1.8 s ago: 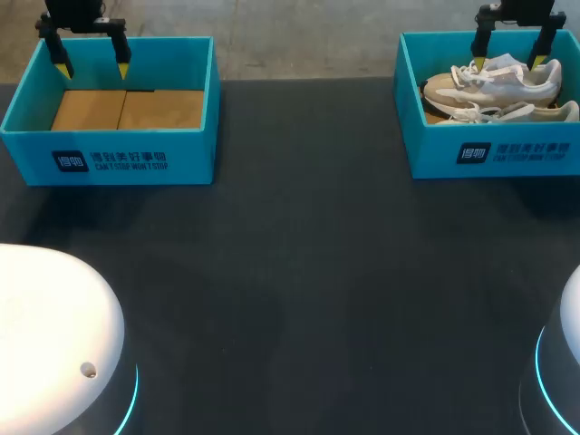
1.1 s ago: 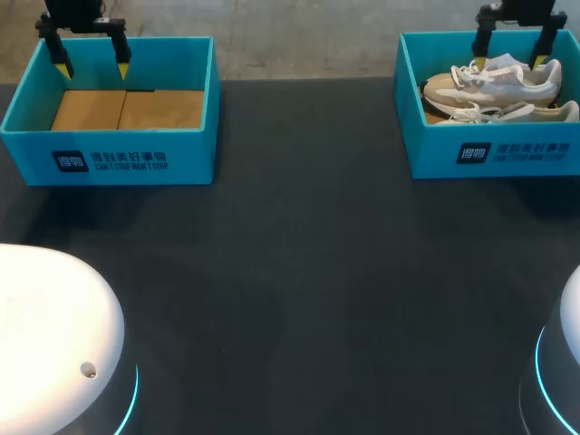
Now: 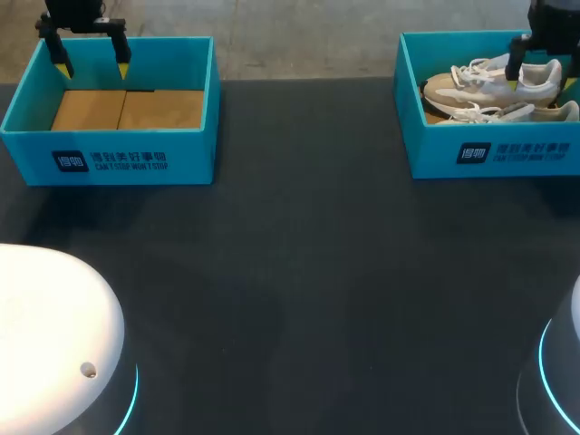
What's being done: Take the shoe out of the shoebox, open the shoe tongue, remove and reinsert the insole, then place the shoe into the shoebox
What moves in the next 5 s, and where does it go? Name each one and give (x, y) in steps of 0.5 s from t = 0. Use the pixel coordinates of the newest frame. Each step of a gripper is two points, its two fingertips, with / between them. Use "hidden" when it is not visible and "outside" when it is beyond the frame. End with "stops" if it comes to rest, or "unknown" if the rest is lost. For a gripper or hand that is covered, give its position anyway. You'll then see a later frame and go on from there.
white sneaker: (504, 126) (504, 126) (504, 126) (504, 126) (504, 126) (504, 126) (504, 126) (505, 118) (512, 107) (517, 87) (520, 69)
robot's right gripper: (515, 89)/(559, 87) (538, 90)/outside (549, 100)/outside (552, 113)/outside (554, 120)/outside (556, 126)/outside (566, 128)/(578, 125) (571, 125)/(576, 124) outside outside outside

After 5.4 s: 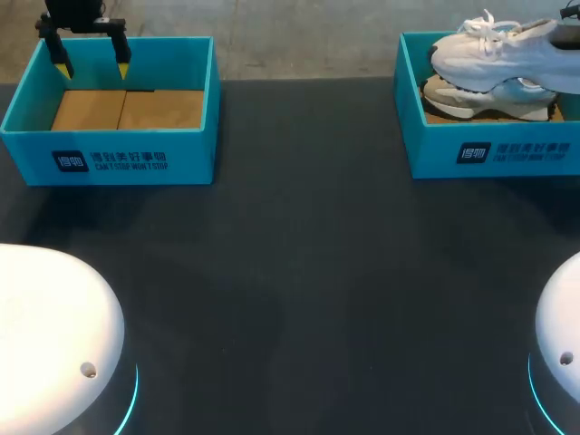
white sneaker: (517, 59) (490, 80) (465, 102) (448, 125) (417, 149) (376, 194) (357, 226) (342, 255) (330, 270) (319, 285) (307, 301)
robot's right gripper: outside outside (549, 121)/(555, 121) (545, 131)/(552, 131) (505, 157)/(511, 157) (465, 196)/(471, 196) (440, 222)/(446, 220) (431, 245)/(436, 244) (424, 258)/(429, 257) (411, 275)/(416, 273) (393, 287)/(398, 285)

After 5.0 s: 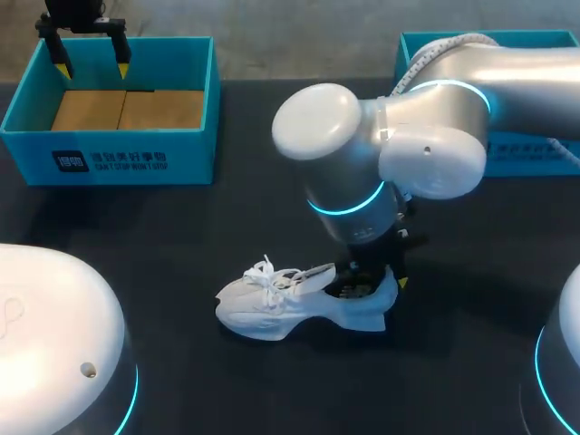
robot's right gripper: (393, 287)/(398, 285) (384, 295)/(389, 293) (358, 291)/(396, 282) (362, 274)/(412, 255) (399, 268)/(440, 239) (416, 271)/(446, 241) (408, 284)/(424, 245) (415, 306)/(418, 264) (415, 310)/(417, 268) (402, 318)/(400, 274) (395, 323)/(393, 282)

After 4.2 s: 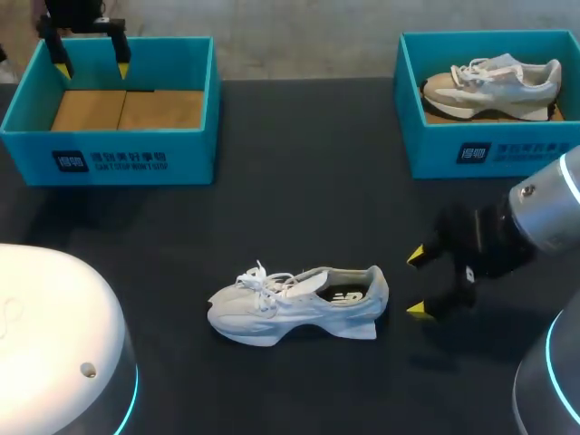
robot's right gripper: (413, 312)/(413, 268) (397, 316)/(396, 274) (392, 325)/(391, 285) (390, 318)/(389, 279) (417, 320)/(410, 279) (397, 325)/(393, 284) (380, 327)/(378, 286) (371, 329)/(369, 288) (365, 328)/(363, 287) (357, 329)/(356, 288) (348, 329)/(347, 288)

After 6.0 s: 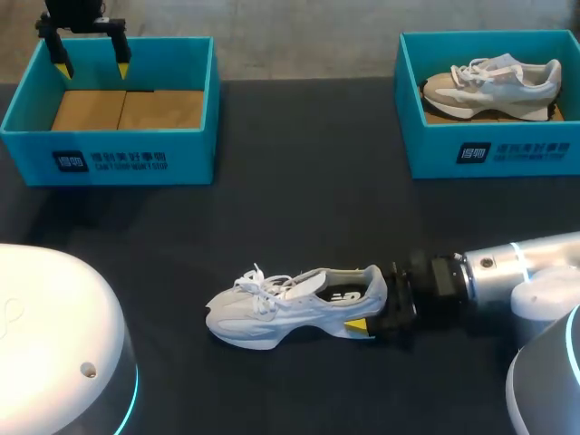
robot's left gripper: (74, 75)/(121, 75) (98, 79)/(146, 78) (166, 83)/(216, 85) (197, 110)/(246, 110) (213, 115)/(263, 116) (267, 177)/(319, 179) (286, 220)/(340, 225) (289, 229)/(342, 233) (290, 256)/(344, 254) (285, 272)/(338, 266) (284, 281)/(336, 274)

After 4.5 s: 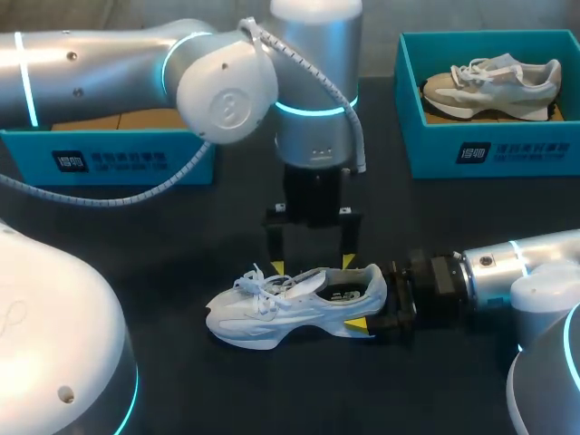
robot's left gripper: (285, 272)/(338, 266) (284, 281)/(336, 274) (286, 285)/(337, 278) (292, 288)/(338, 284) (295, 287)/(326, 286) (301, 289)/(320, 288) (309, 296)/(311, 296) (290, 304)/(292, 303) (269, 301)/(299, 298) (279, 267)/(309, 270) (294, 267)/(318, 275)

